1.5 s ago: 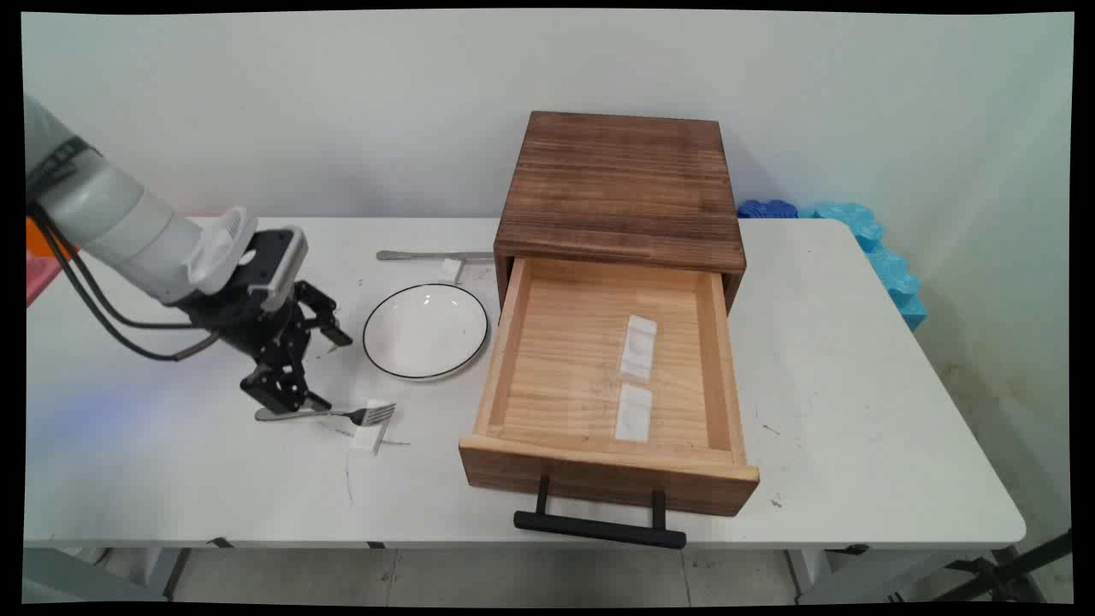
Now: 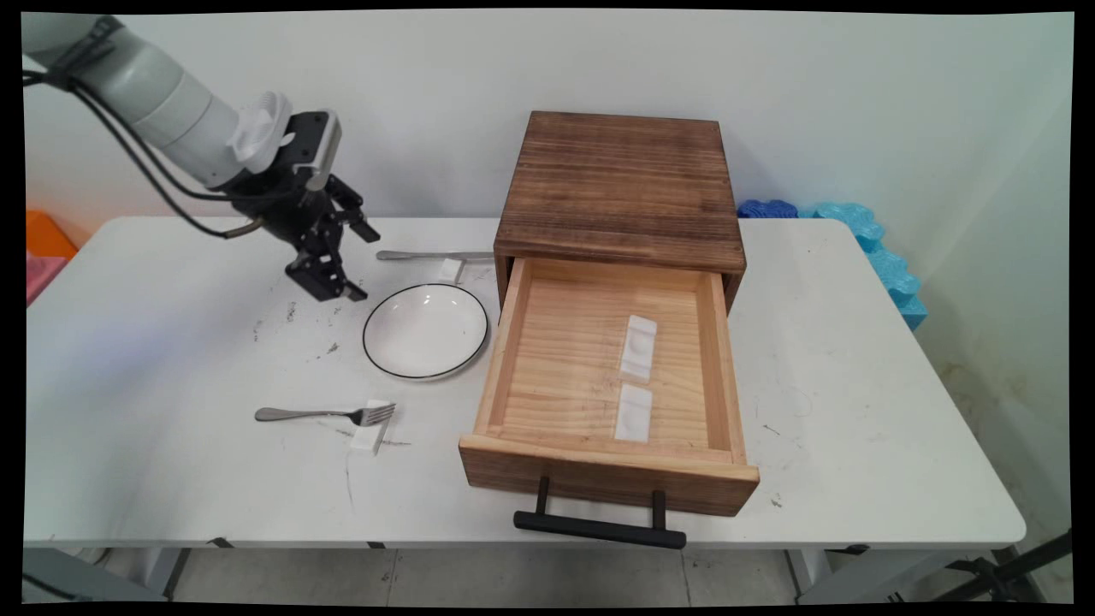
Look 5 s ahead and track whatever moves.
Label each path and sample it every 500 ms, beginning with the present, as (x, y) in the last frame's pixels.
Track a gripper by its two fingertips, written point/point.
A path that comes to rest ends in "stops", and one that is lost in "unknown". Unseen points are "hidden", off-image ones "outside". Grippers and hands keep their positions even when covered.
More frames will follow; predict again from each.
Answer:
silver table knife: (440, 255) (440, 255) (440, 255) (440, 255) (440, 255) (440, 255) (440, 255) (438, 257) (431, 250) (416, 237) (400, 231)
black robot gripper: (363, 298)/(376, 238) (381, 281)/(393, 226) (400, 264)/(410, 215) (415, 255)/(423, 210) (423, 262)/(431, 219) (429, 266)/(438, 229) (435, 261)/(440, 248) (435, 264)/(438, 255) (429, 257)/(433, 248) (413, 244)/(416, 236) (399, 240)/(402, 229)

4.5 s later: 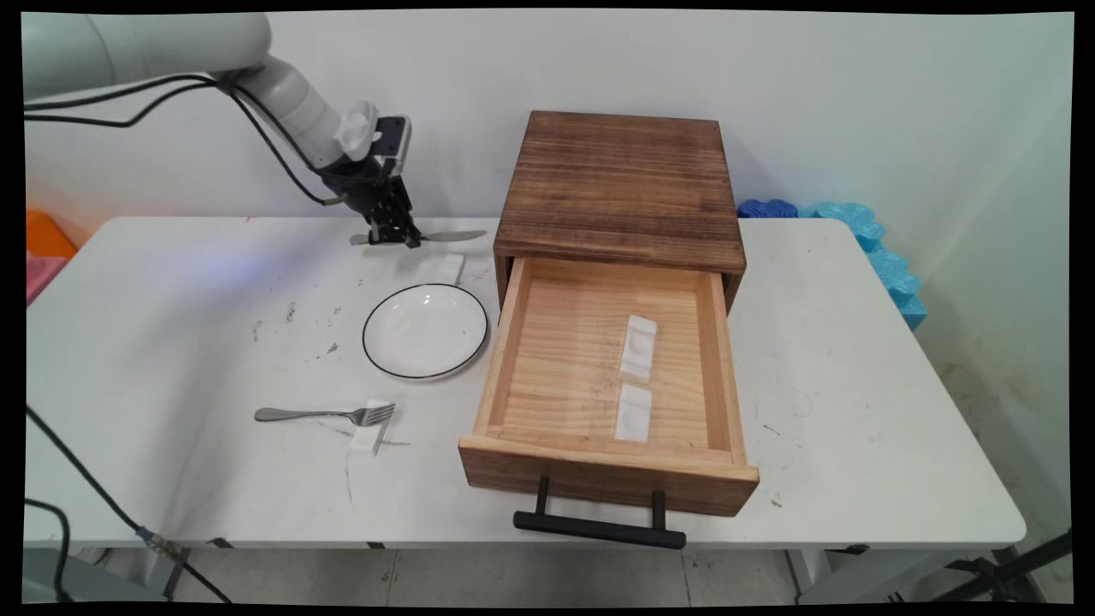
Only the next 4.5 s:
silver table knife: (417, 238) (401, 231) (403, 241) (429, 250) (493, 258) (557, 272) (601, 288) (606, 302) (611, 317) (614, 325)
black robot gripper: (414, 245)/(417, 236) (400, 240)/(403, 230) (398, 250)/(403, 237) (421, 261)/(427, 247) (483, 269)/(488, 255) (547, 282)/(552, 268) (593, 298)/(596, 284) (599, 312)/(602, 299) (604, 326)/(608, 314) (607, 334)/(611, 322)

